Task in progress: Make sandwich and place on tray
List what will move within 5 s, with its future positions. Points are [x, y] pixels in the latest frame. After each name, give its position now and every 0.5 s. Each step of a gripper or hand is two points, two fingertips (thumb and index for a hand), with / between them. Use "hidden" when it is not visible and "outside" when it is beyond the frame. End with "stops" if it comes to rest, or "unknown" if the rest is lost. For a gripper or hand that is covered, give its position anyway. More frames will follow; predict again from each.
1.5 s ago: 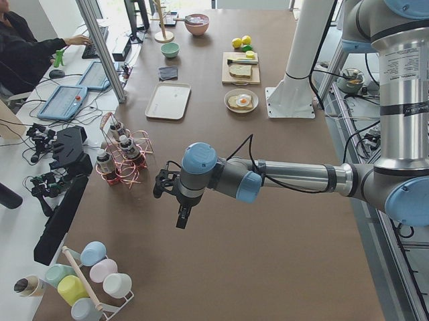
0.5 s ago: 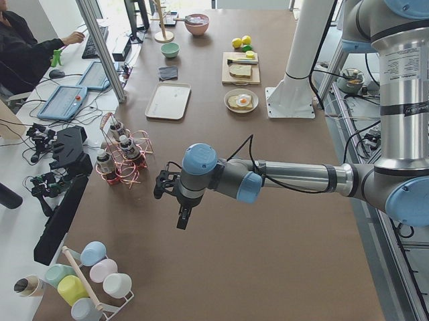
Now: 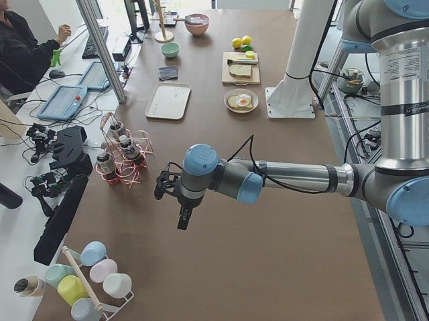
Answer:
hand on the right: [70, 32]/[70, 28] outside outside outside outside outside outside [50, 65]/[52, 66] stops
robot's left gripper: [182, 225]/[188, 202] [181, 225]/[187, 202] [181, 224]/[187, 201] [181, 224]/[187, 201] [181, 224]/[187, 201] [181, 224]/[187, 201] [181, 224]/[187, 201] [180, 224]/[187, 201] [180, 223]/[187, 200] [176, 213]/[183, 191] [174, 183]/[178, 163]
robot's right gripper: [214, 1]/outside [214, 1]/outside [214, 1]/outside [214, 1]/outside [214, 1]/outside [214, 1]/outside [214, 2]/outside [214, 2]/outside [213, 1]/outside [209, 3]/outside [202, 11]/[201, 6]

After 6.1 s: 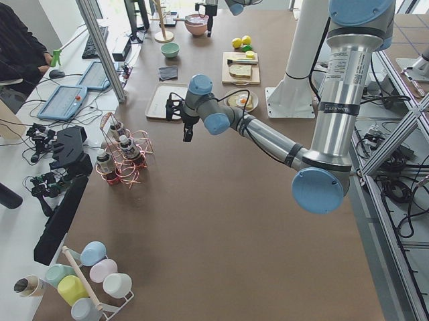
plain bread slice: [240, 71] [240, 71] [240, 71] [240, 71] [240, 71] [240, 71] [240, 71] [239, 72] [237, 75] [235, 78] [236, 83]
robot's right gripper: [209, 38]/[210, 35] [221, 54]/[222, 50] [232, 61]/[232, 57] [236, 65]/[236, 61] [238, 67]/[237, 63] [239, 68]/[238, 64] [239, 69]/[238, 65] [239, 68]/[239, 68] [238, 67]/[238, 66] [235, 66]/[235, 66] [234, 77]/[234, 77]

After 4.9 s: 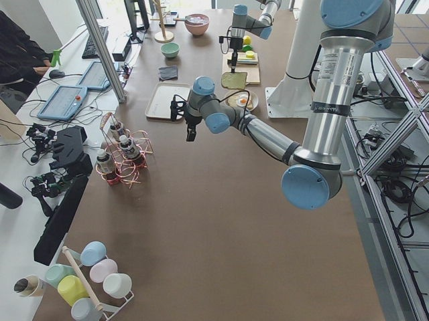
plain bread slice: [234, 80] [241, 91] [242, 95] [242, 97] [242, 98] [241, 98] hidden hidden hidden [240, 97] [238, 95]
robot's left gripper: [188, 141]/[188, 125] [188, 142]/[188, 126] [188, 142]/[188, 126] [188, 142]/[188, 126] [187, 138]/[187, 122] [197, 123]/[195, 107] [217, 116]/[215, 102] [233, 116]/[231, 103] [240, 115]/[238, 108] [242, 116]/[241, 111] [241, 112]/[241, 112]
robot's right gripper: [233, 73]/[233, 73] [240, 85]/[240, 85] [241, 89]/[241, 89] [240, 90]/[240, 89] [237, 87]/[237, 84] [227, 76]/[228, 73] [219, 66]/[221, 62] [216, 61]/[217, 57] stops

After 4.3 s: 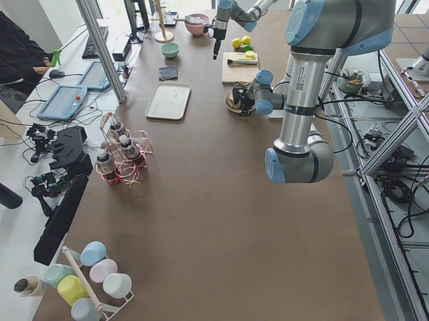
plain bread slice: [241, 98] [239, 96] [236, 94] [218, 92] [189, 90] [177, 91] [171, 92] [166, 94] stops
round white plate: [241, 101] [239, 99] [237, 97] [219, 95] [190, 93] [178, 94] [173, 95] [167, 97] stops
bread slice with fried egg: [241, 102] [239, 100] [237, 98] [219, 96] [189, 95] [177, 96] [172, 97] [166, 99] stops
robot's left gripper: [241, 116]/[240, 110] [241, 116]/[241, 111] [239, 108]/[239, 108] [222, 100]/[222, 99] [198, 103]/[198, 102] [179, 105]/[179, 104] [176, 106]/[176, 106] [175, 109]/[174, 108] [177, 114]/[174, 105] [186, 119]/[181, 104] [184, 137]/[184, 122]
robot's right gripper: [215, 60]/[216, 56] [214, 61]/[216, 56] [214, 61]/[216, 56] [214, 60]/[216, 56] [214, 59]/[215, 55] [213, 59]/[214, 55] [213, 59]/[214, 55] [213, 59]/[214, 54] [213, 58]/[215, 54] [211, 55]/[212, 51] [206, 41]/[206, 34]

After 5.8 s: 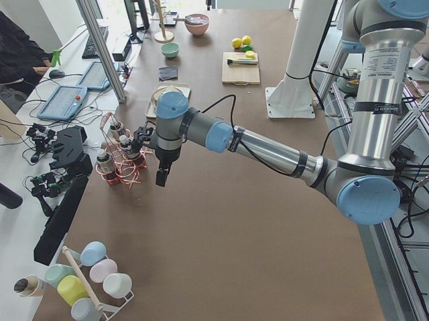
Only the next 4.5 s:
hand on the right: [48, 62]/[50, 66] [48, 61]/[51, 64] [59, 54]/[63, 54] [74, 44]/[79, 42] [84, 38]/[89, 35] stops
robot's left gripper: [163, 186]/[169, 166] [173, 214]/[177, 190] [175, 225]/[179, 201] stops

